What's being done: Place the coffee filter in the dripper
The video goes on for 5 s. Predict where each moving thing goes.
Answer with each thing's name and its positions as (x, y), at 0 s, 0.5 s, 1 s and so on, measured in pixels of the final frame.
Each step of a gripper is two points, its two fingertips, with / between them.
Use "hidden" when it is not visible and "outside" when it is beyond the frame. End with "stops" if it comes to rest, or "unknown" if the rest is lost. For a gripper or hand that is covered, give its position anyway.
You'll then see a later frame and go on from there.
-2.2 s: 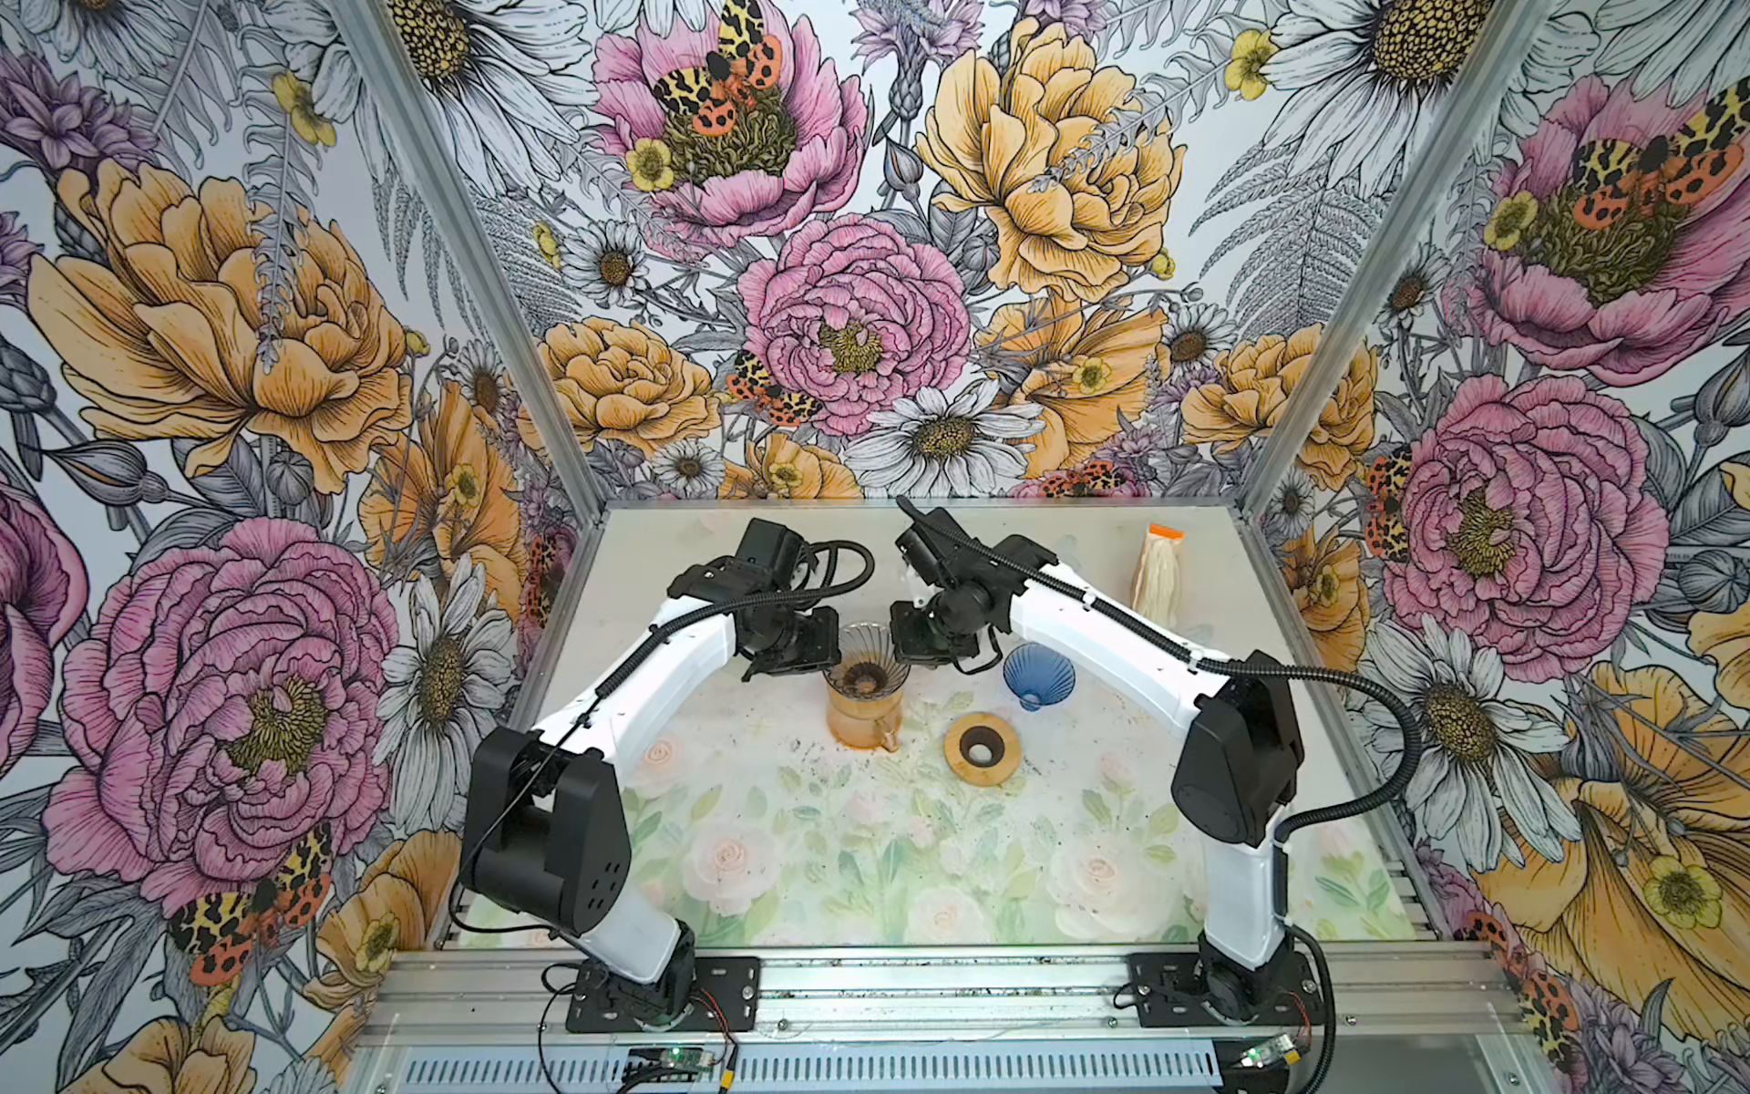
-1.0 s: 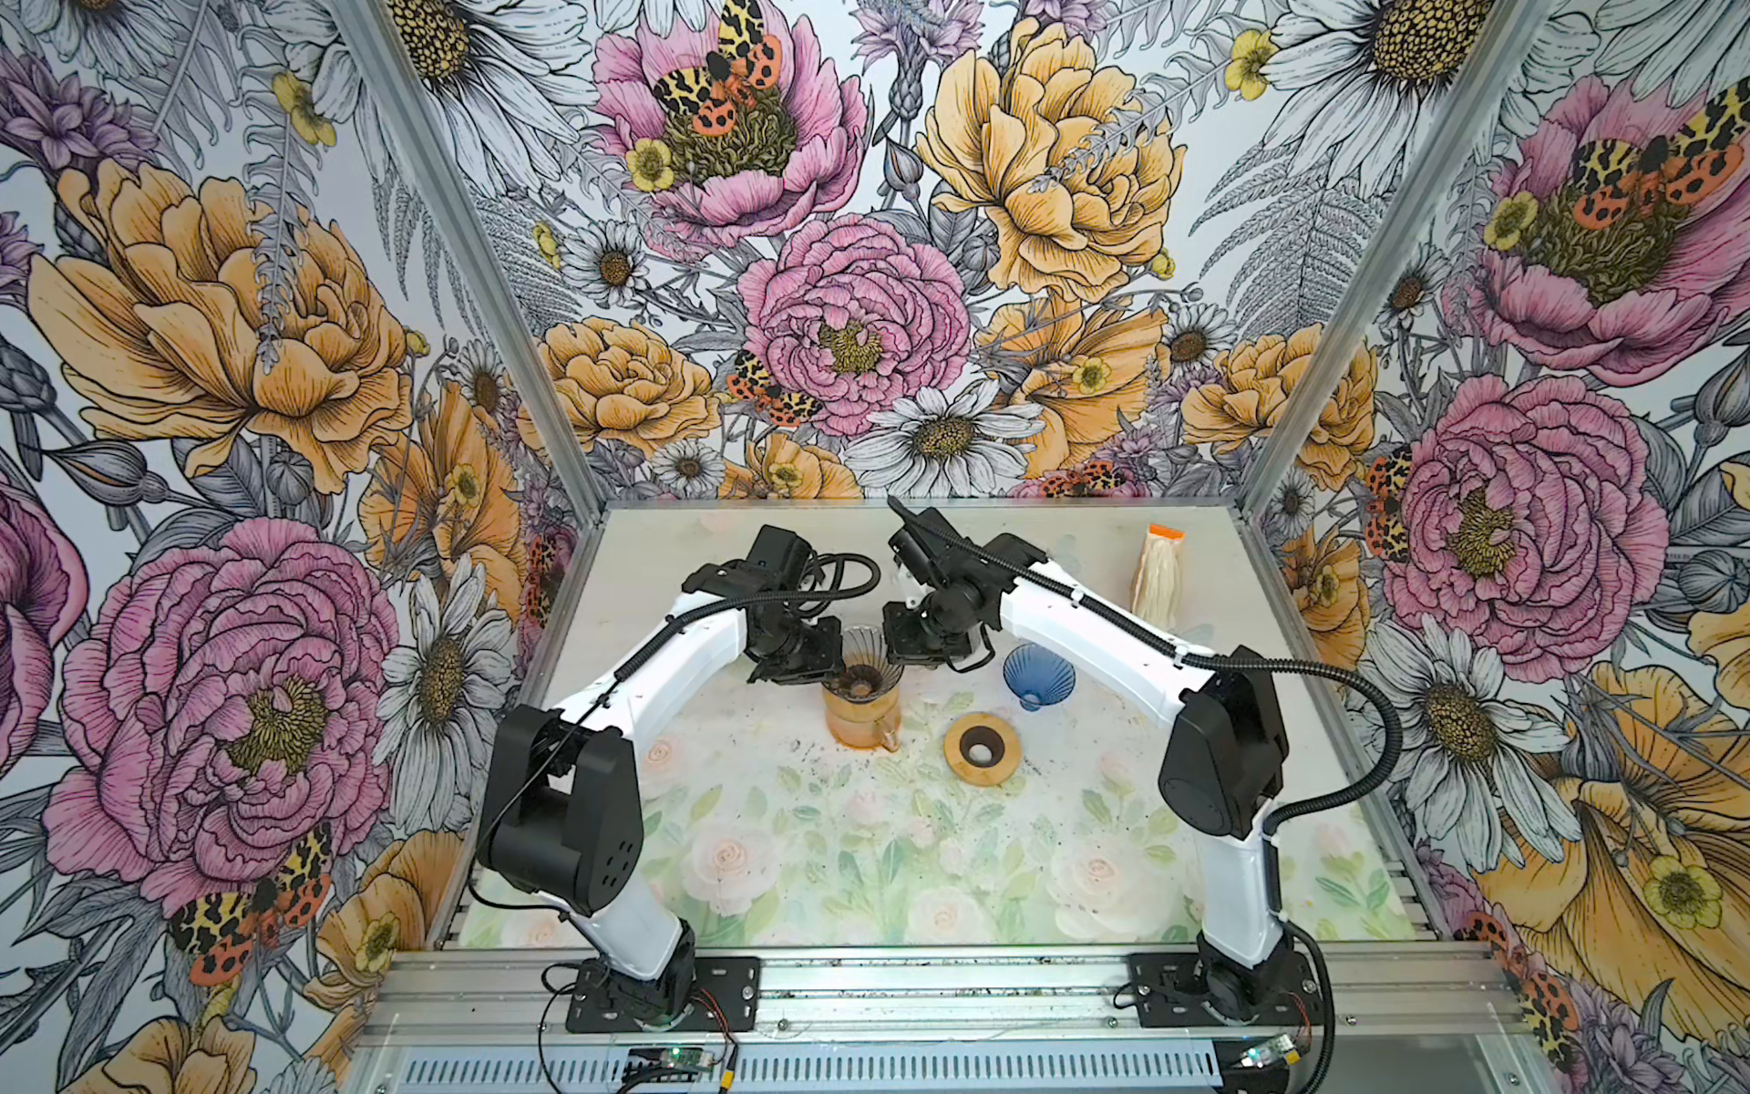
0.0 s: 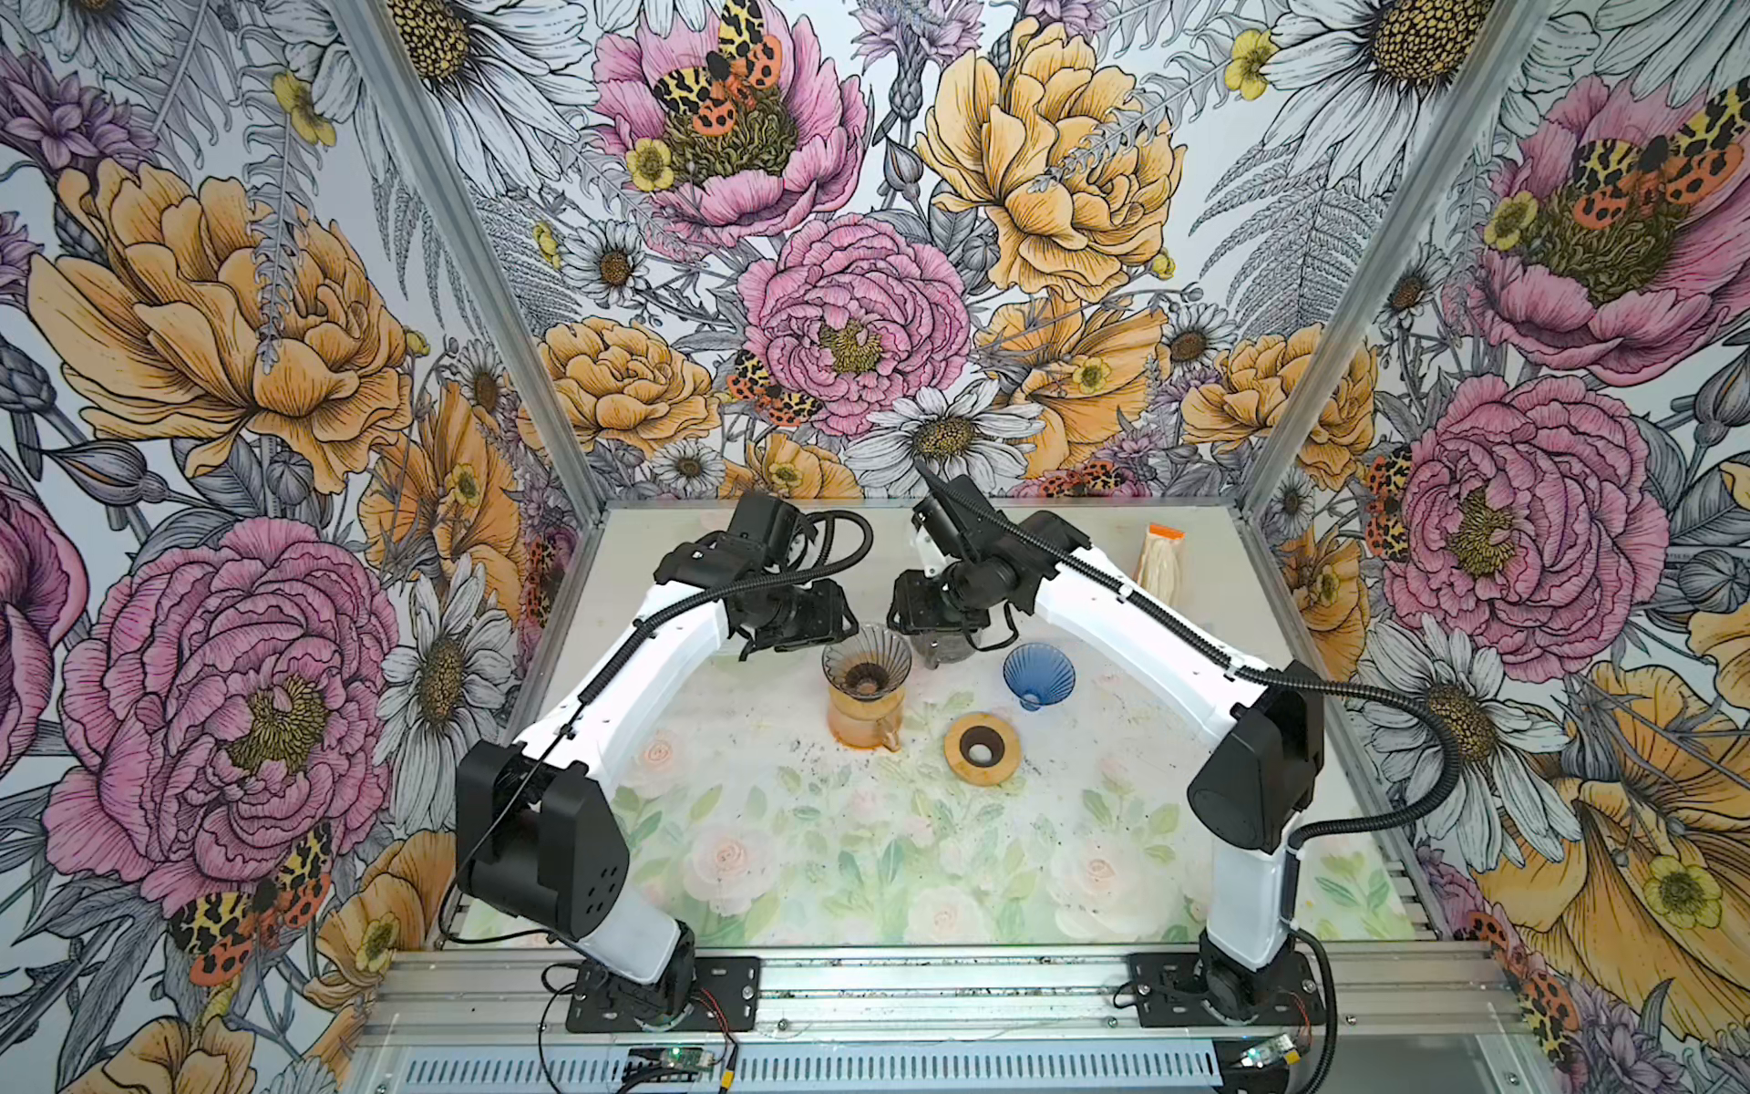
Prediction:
robot's left gripper: (826, 635)/(856, 629) (806, 622)/(860, 614) (823, 604)/(889, 609) (836, 617)/(899, 623) stops
robot's right gripper: (892, 621)/(924, 621) (967, 593)/(1002, 594) (1137, 594)/(1162, 598) (1165, 610)/(1183, 615) (1154, 601)/(1168, 604) (1147, 598)/(1162, 601) (1145, 597)/(1157, 600) (1152, 597)/(1153, 598) (1154, 598)/(1155, 598) (1156, 612)/(1162, 613) (1145, 592)/(1156, 594)

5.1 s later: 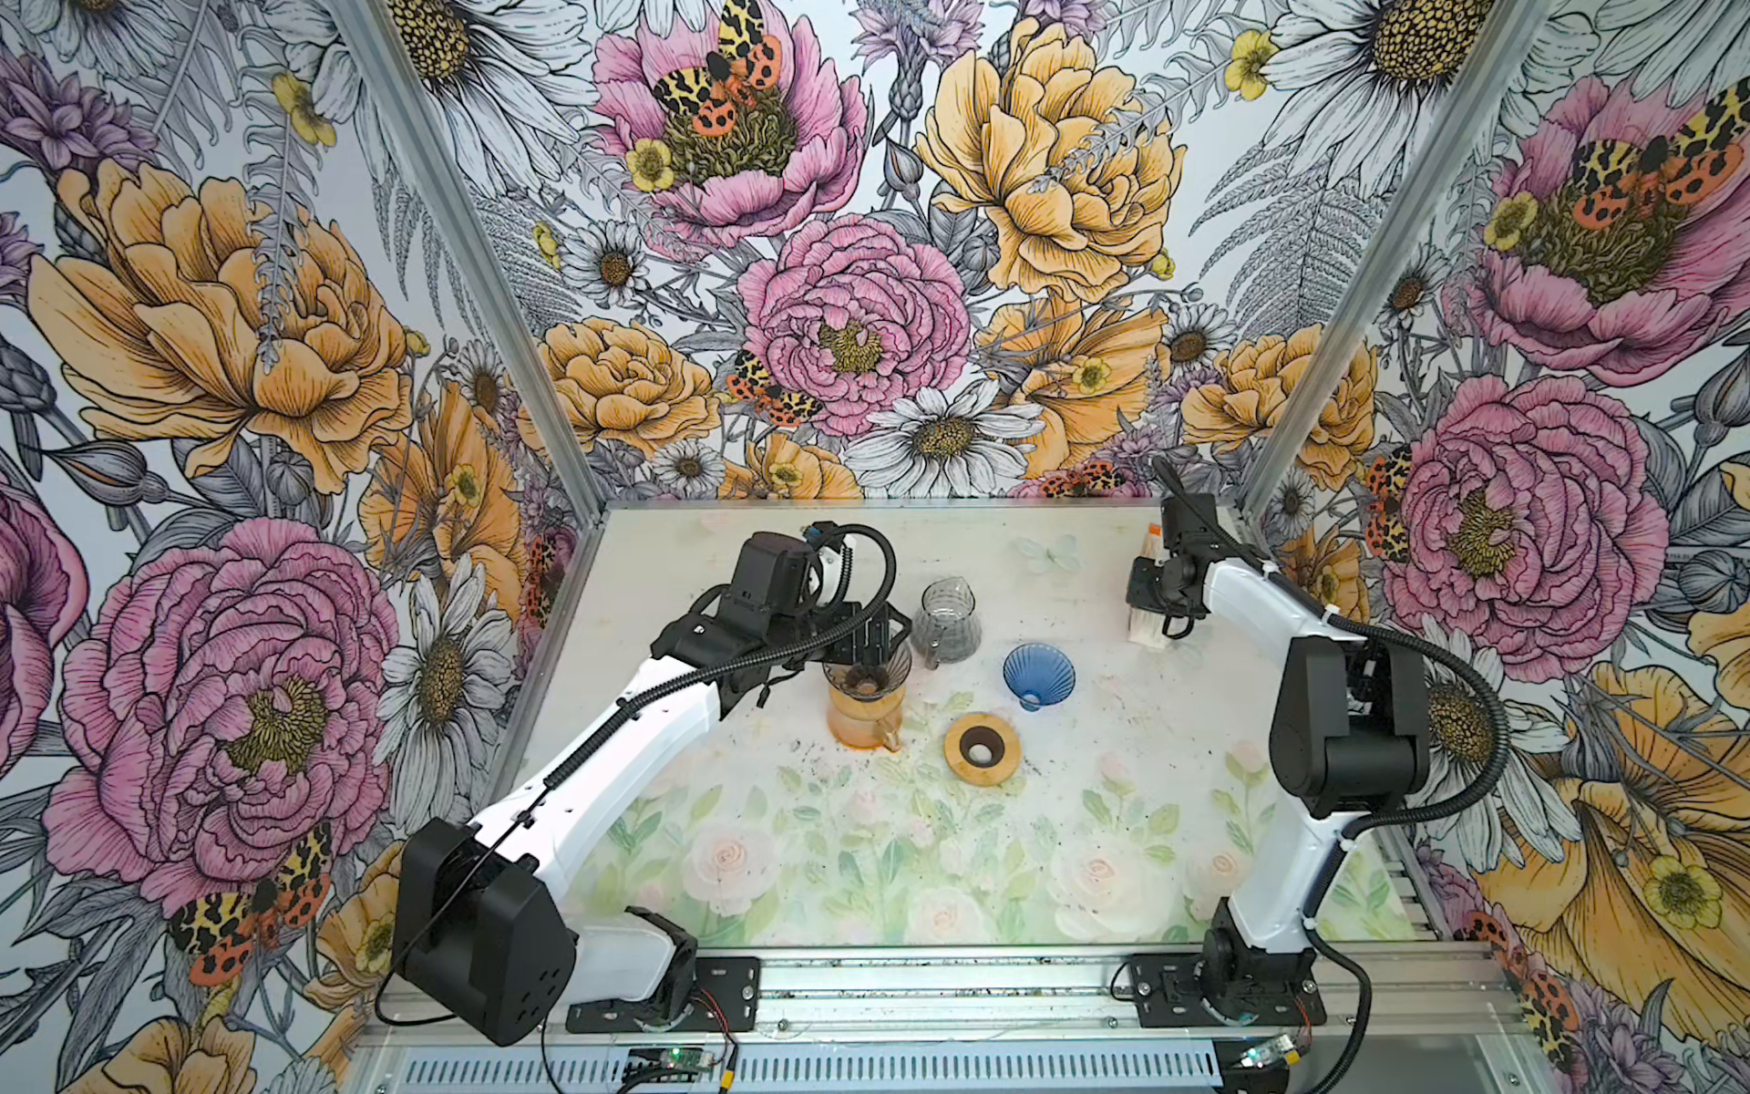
robot's right gripper: (1144, 594)/(1154, 597) (1145, 599)/(1155, 602) (1151, 599)/(1152, 599) (1155, 617)/(1157, 617) (1150, 601)/(1167, 606) (1175, 608)/(1177, 608) (1163, 616)/(1164, 616) (1159, 606)/(1161, 606) (1165, 621)/(1180, 627) (1135, 643)/(1151, 650) (1127, 640)/(1138, 645)

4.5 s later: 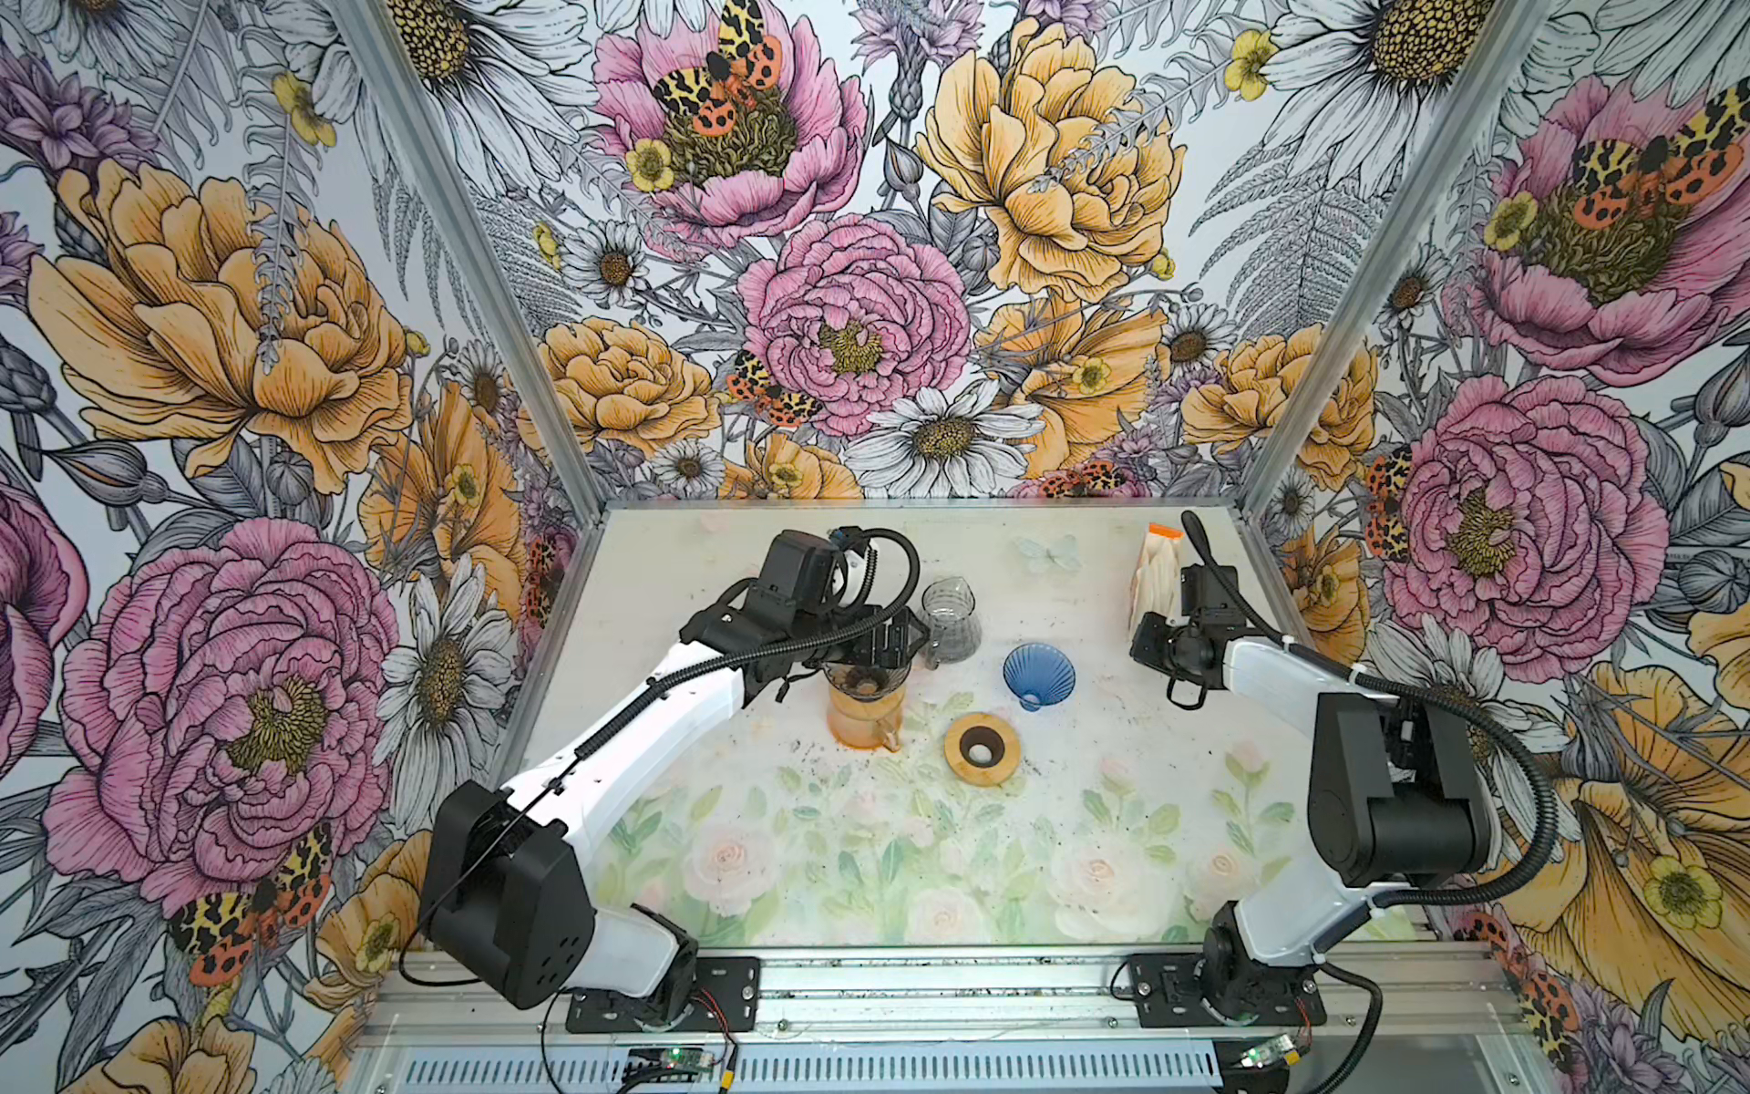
robot's right gripper: (1135, 643)/(1151, 650) (1127, 640)/(1138, 645) (1128, 635)/(1139, 641) (1133, 638)/(1144, 643) (1133, 633)/(1146, 640) (1139, 632)/(1140, 633) (1138, 642)/(1139, 642) (1142, 636)/(1151, 640) (1157, 600)/(1170, 606) (1155, 605)/(1163, 608) (1153, 638)/(1163, 641)

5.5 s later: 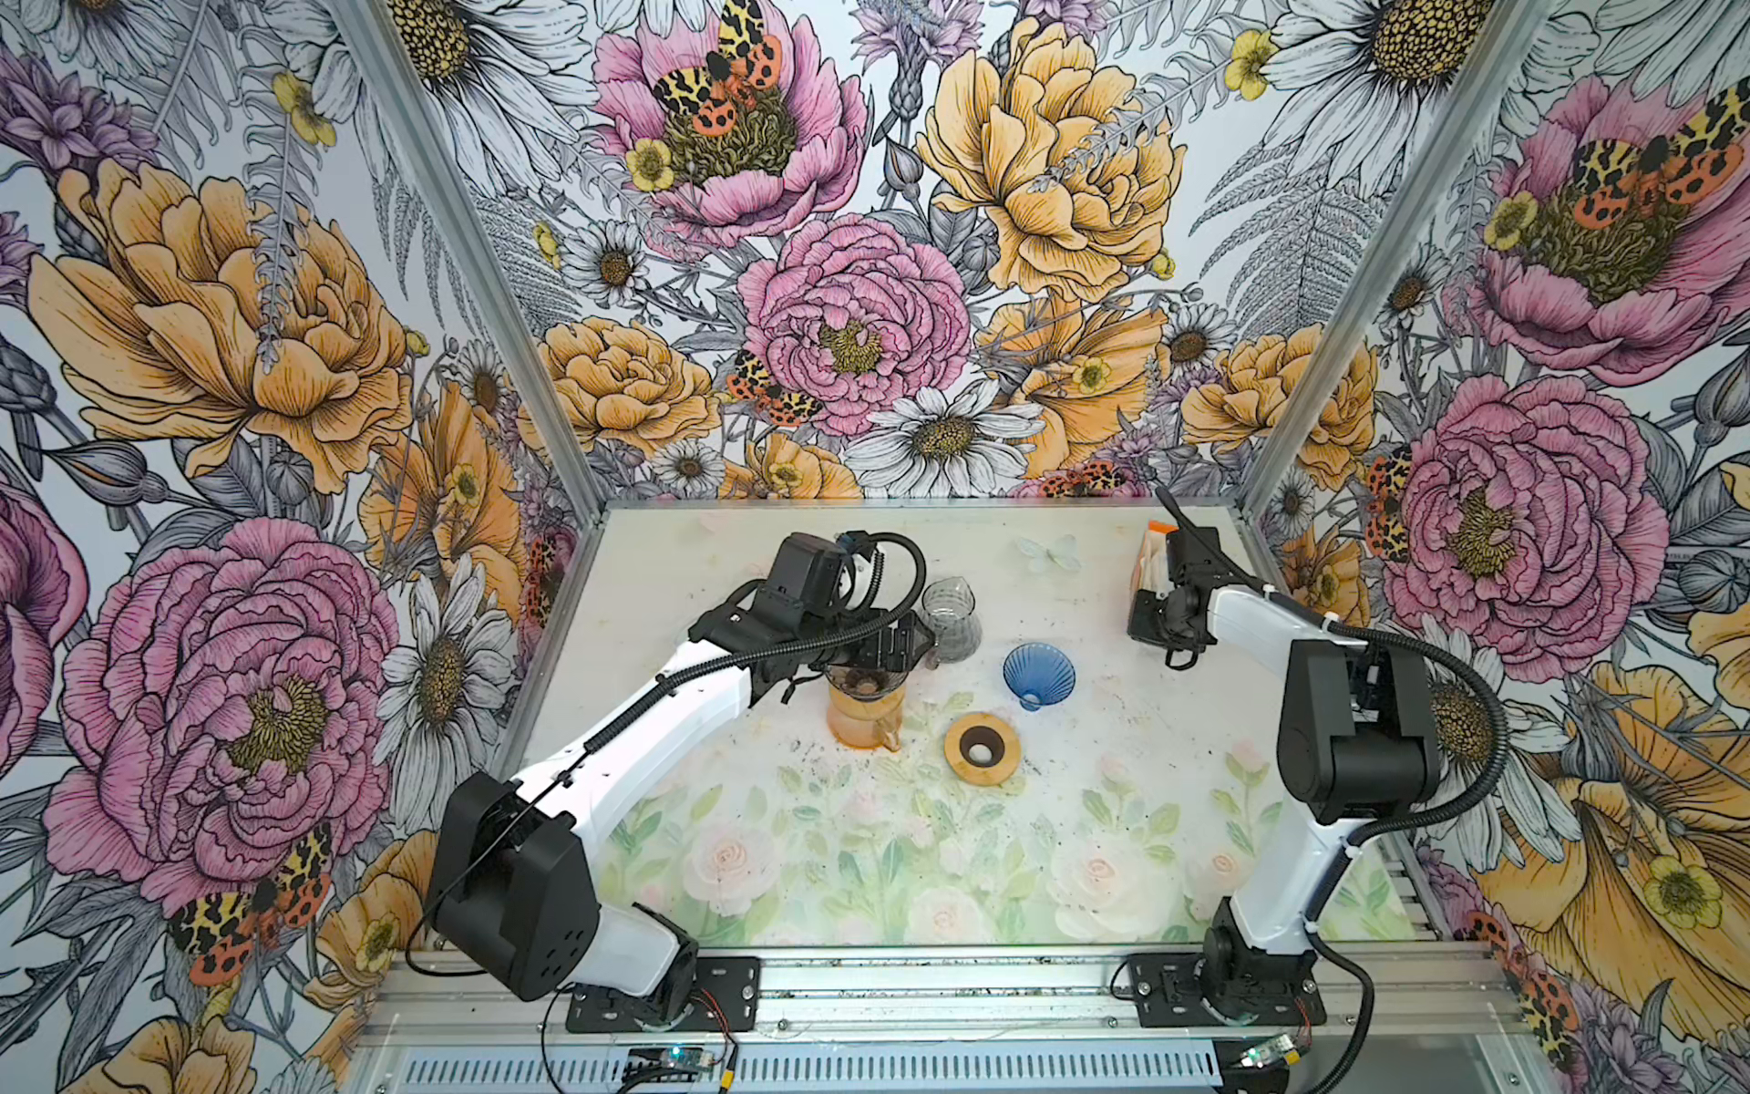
robot's right gripper: (1141, 628)/(1152, 631) (1149, 628)/(1160, 631) (1144, 624)/(1155, 626) (1148, 626)/(1149, 627) (1151, 650)/(1152, 650) (1146, 626)/(1163, 631) (1172, 638)/(1188, 643) (1167, 633)/(1169, 634) (1175, 616)/(1177, 617) (1185, 608)/(1187, 608) (1195, 587)/(1196, 588)

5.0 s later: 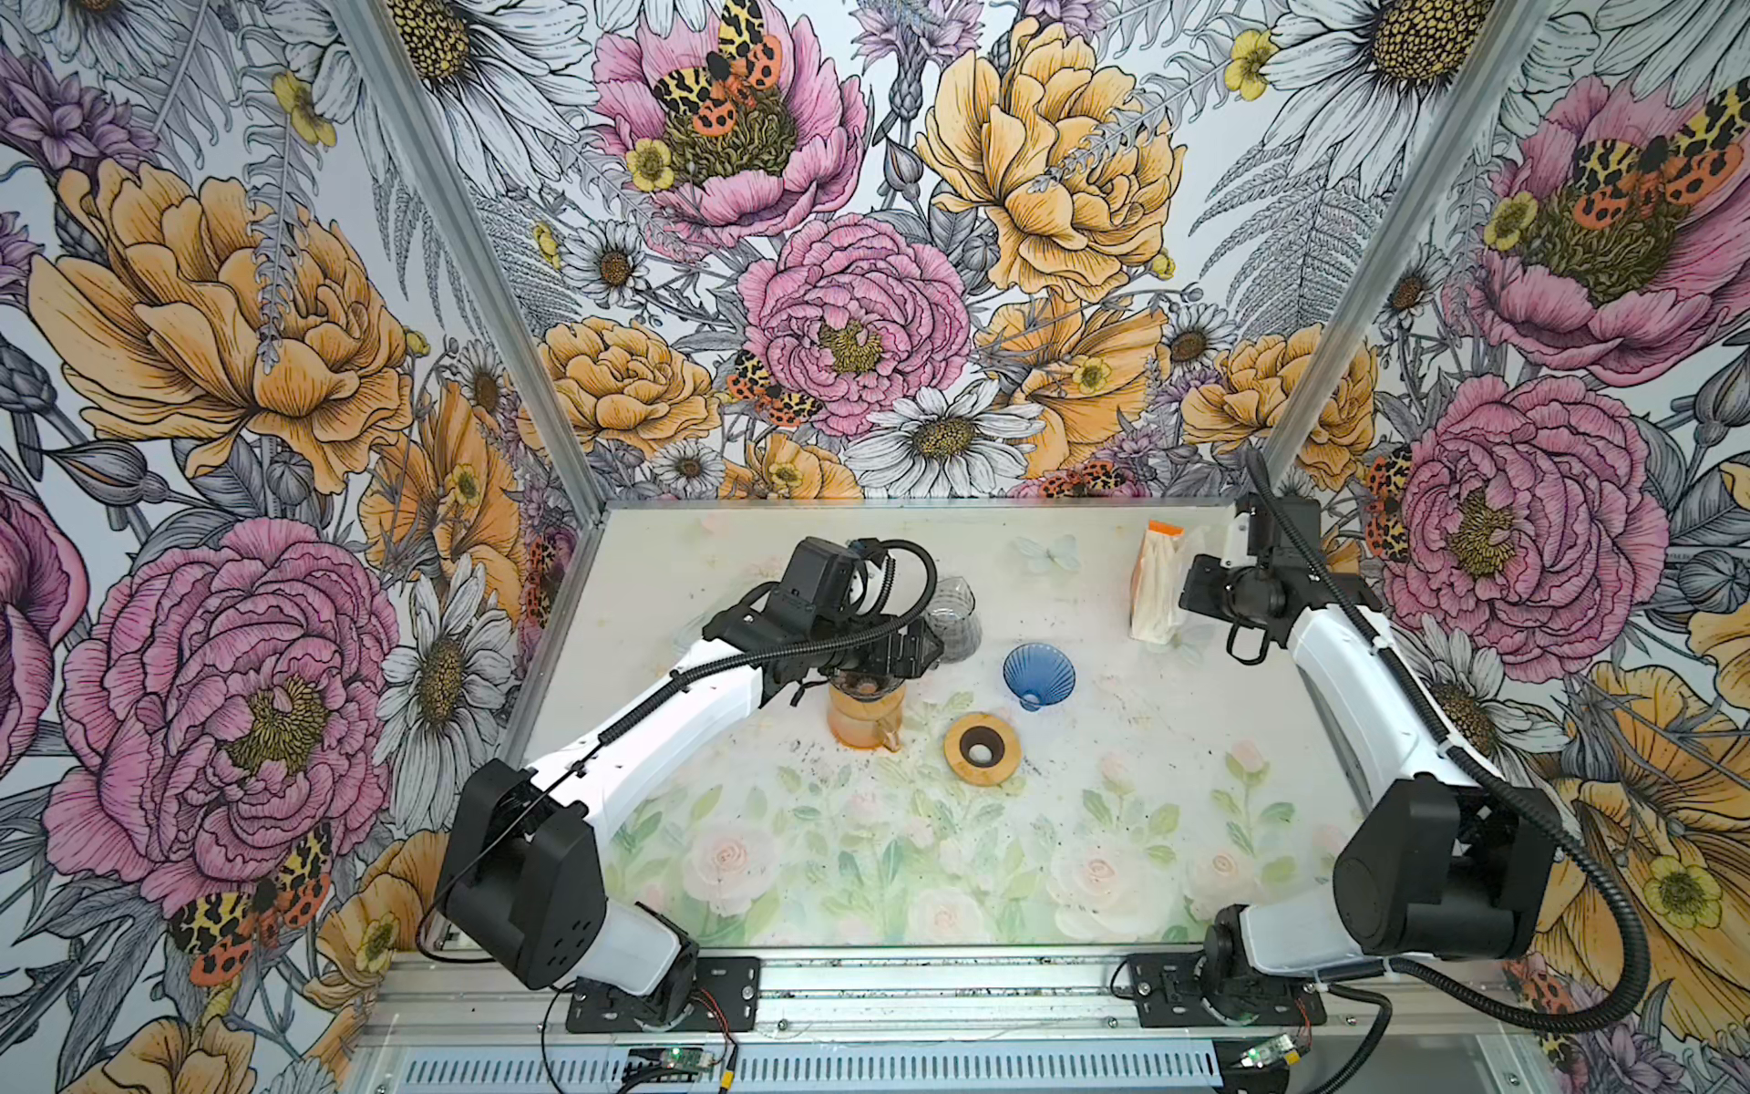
white paper coffee filter: (1170, 593) (1113, 572) (971, 577) (895, 630) (874, 654) stops
robot's left gripper: (882, 644)/(942, 649) (891, 622)/(953, 631) (861, 618)/(926, 630) (834, 636)/(900, 643) (829, 644)/(884, 647) (818, 655)/(867, 654) (804, 660)/(853, 656) (803, 665)/(851, 661) stops
robot's right gripper: (1195, 587)/(1196, 588) (1122, 585)/(1123, 585) (984, 590)/(985, 590) (902, 636)/(904, 637) (886, 651)/(888, 651) (882, 660)/(884, 661) (882, 663)/(886, 664) (886, 662)/(903, 666) (895, 661)/(923, 663) (903, 661)/(932, 661) (888, 641)/(925, 639)

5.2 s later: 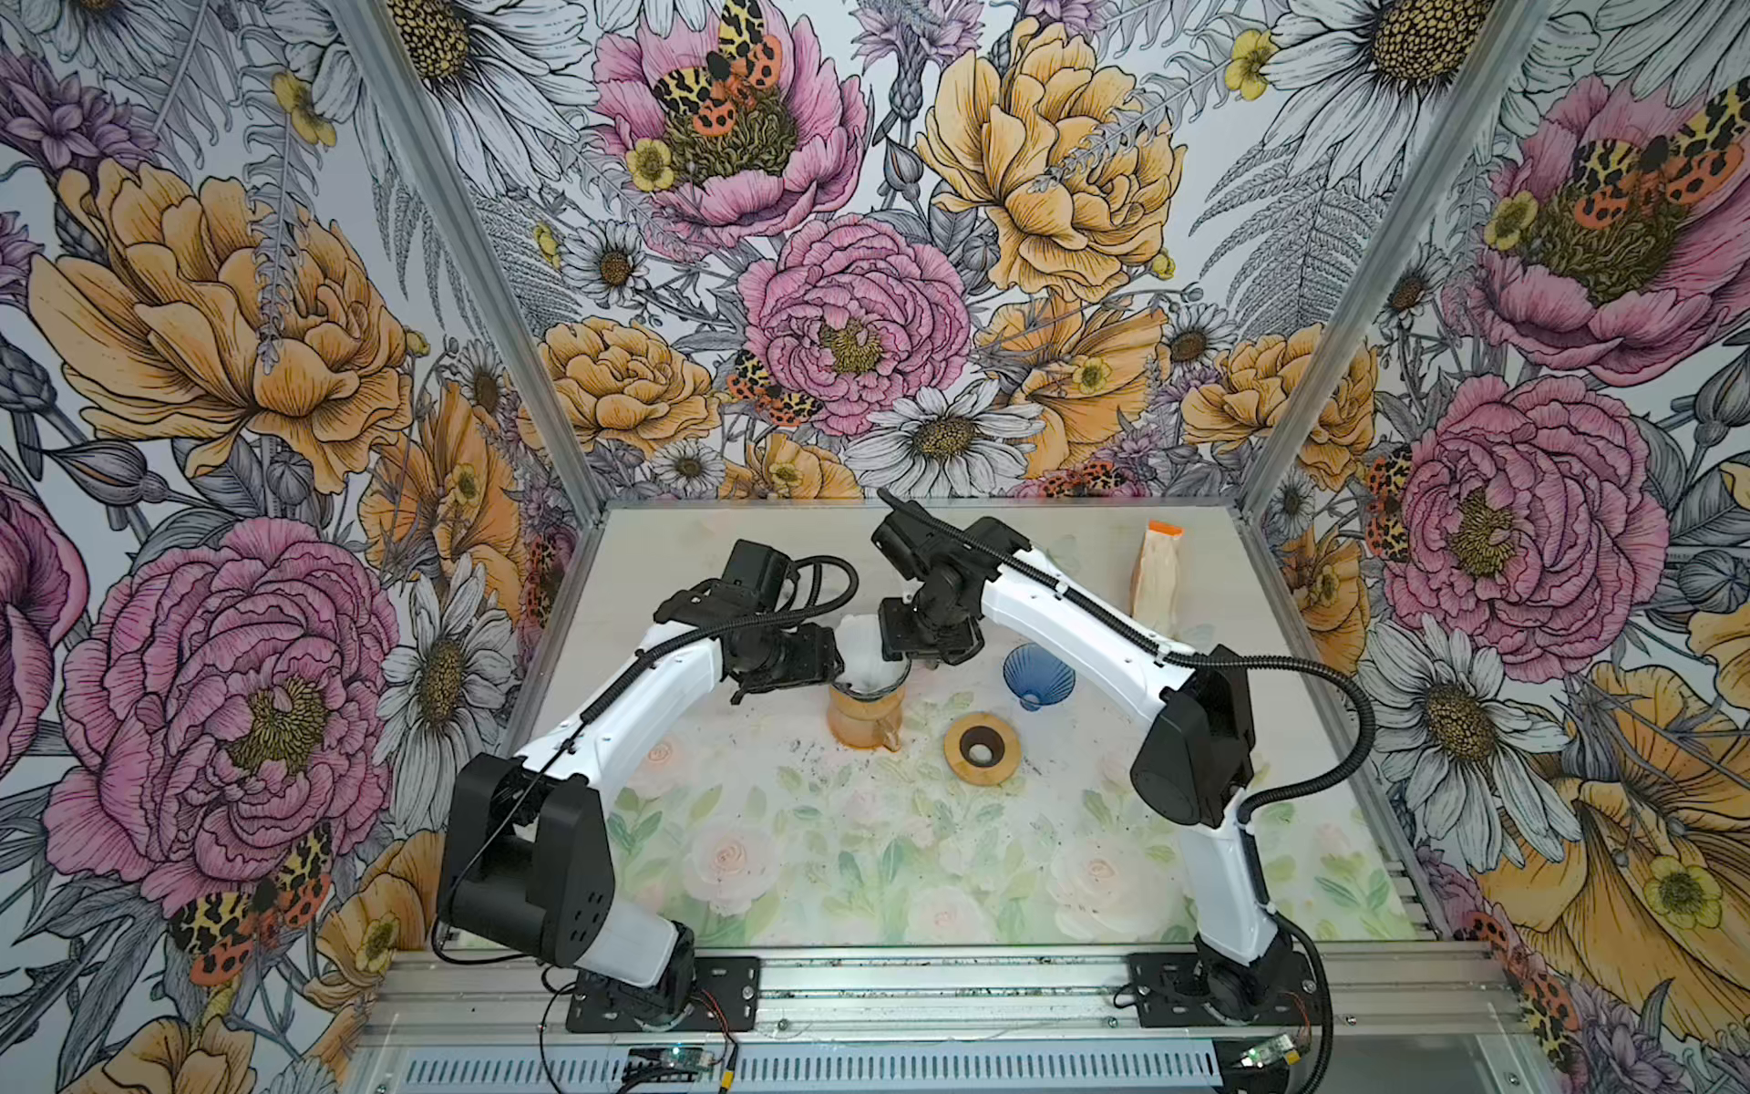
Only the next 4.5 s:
robot's left gripper: (796, 675)/(841, 668) (798, 677)/(843, 669) (796, 665)/(847, 657) (800, 634)/(859, 629) (813, 632)/(880, 639) (820, 671)/(884, 682) (812, 688)/(874, 700) stops
robot's right gripper: (885, 654)/(922, 652) (885, 659)/(921, 657) (881, 658)/(918, 655) (891, 627)/(930, 623) (975, 663)/(1021, 665) (1023, 737)/(1060, 756) (994, 765)/(1025, 788) (979, 753)/(1004, 775) (989, 762)/(1002, 773) (998, 758)/(1007, 765)

